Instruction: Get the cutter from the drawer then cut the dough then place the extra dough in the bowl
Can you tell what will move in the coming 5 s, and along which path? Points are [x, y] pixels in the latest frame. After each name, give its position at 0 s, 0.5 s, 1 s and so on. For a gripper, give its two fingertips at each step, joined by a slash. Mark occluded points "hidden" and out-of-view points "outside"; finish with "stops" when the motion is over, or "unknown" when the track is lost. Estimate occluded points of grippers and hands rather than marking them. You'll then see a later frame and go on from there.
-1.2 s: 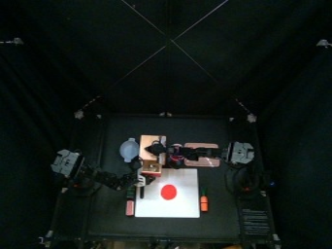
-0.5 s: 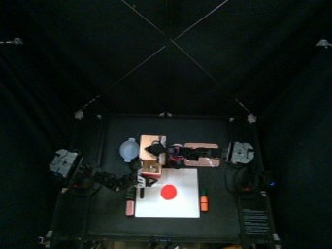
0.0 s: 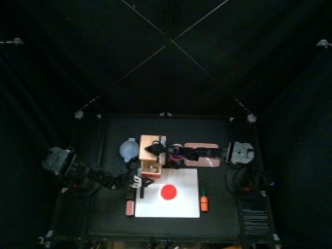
metal cookie cutter: [153, 168] hidden hidden hidden hidden hidden hidden hidden hidden hidden [176, 175]
left gripper: [154, 182]/[154, 180] [149, 184]/[150, 178] [144, 186]/[146, 176] [140, 188]/[144, 174] [140, 186]/[143, 173] [140, 186]/[143, 173] [140, 186]/[142, 172] [140, 186]/[142, 172] [140, 185]/[142, 171] [141, 181]/[141, 168] [142, 176]/[142, 164]
right gripper: [144, 149]/[145, 148] [146, 156]/[146, 154] [147, 163]/[147, 160] [148, 169]/[148, 165] [149, 169]/[149, 165] [150, 169]/[150, 165] [150, 169]/[150, 166] [151, 169]/[151, 166] [149, 168]/[149, 166] [158, 169]/[158, 167] [178, 173]/[178, 172]

